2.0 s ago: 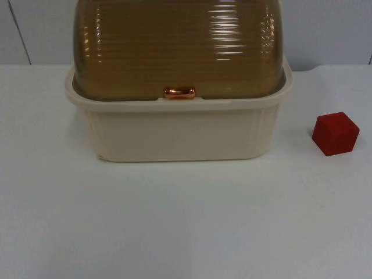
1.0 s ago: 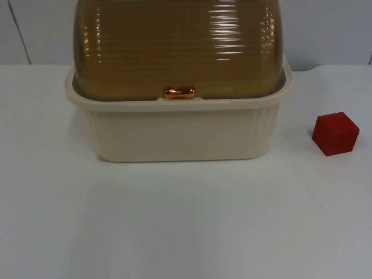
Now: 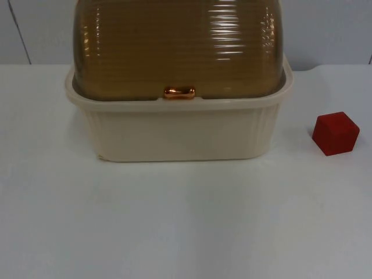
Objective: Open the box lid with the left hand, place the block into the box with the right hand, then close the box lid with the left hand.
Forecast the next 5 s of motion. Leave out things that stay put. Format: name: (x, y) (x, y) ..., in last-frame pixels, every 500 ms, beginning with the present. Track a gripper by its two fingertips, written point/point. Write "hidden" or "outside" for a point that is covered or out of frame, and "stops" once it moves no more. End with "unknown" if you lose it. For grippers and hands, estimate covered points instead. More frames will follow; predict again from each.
translucent brown box lid: (178, 45) (178, 45) (178, 45) (178, 45) (178, 45) (178, 45) (178, 45) (178, 45) (178, 45) (178, 45) (178, 35)
left gripper: outside (127, 50)/(118, 10) (169, 120)/(166, 53) (187, 117)/(181, 58) (191, 115)/(181, 64) (188, 116)/(177, 65) (183, 109)/(170, 62) (181, 111)/(171, 64) (183, 104)/(173, 62) (183, 103)/(175, 63) (181, 86)/(172, 48)

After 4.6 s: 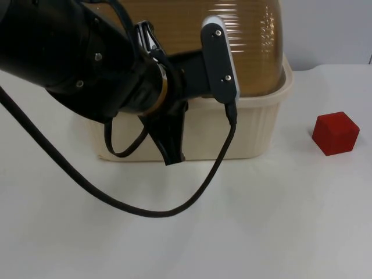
translucent brown box lid: (178, 45) (178, 33) (178, 20) (177, 6) (177, 6) (177, 8) (177, 8) stops
left gripper: (183, 103)/(175, 64) (181, 82)/(171, 44) (179, 60)/(167, 23) (173, 9)/(160, 0) outside outside outside outside outside outside outside

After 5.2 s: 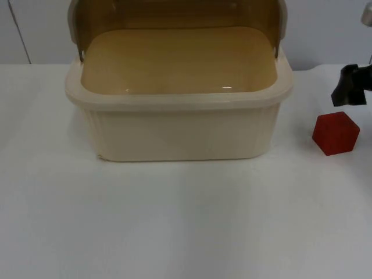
red block: (336, 134) (336, 134) (345, 99) (354, 65) (360, 44) hidden hidden (275, 20) (226, 46) (216, 47) (202, 75)
right gripper: (335, 101)/(345, 71) (311, 130)/(317, 104) (325, 98)/(328, 76) (340, 66)/(338, 47) (349, 47)/(345, 30) outside outside (264, 19)/(272, 2) (209, 58)/(224, 31) (195, 64)/(212, 38) (193, 68)/(204, 45)

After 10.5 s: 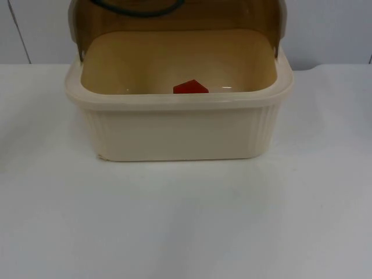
translucent brown box lid: (177, 12) (177, 12) (177, 6) (177, 8) (177, 13) (178, 31) (178, 44) stops
left gripper: outside outside (161, 6)/(171, 1) (176, 14)/(187, 3) (185, 26)/(198, 13) (172, 55)/(188, 51) (162, 88)/(177, 83) (153, 84)/(162, 71) outside outside outside

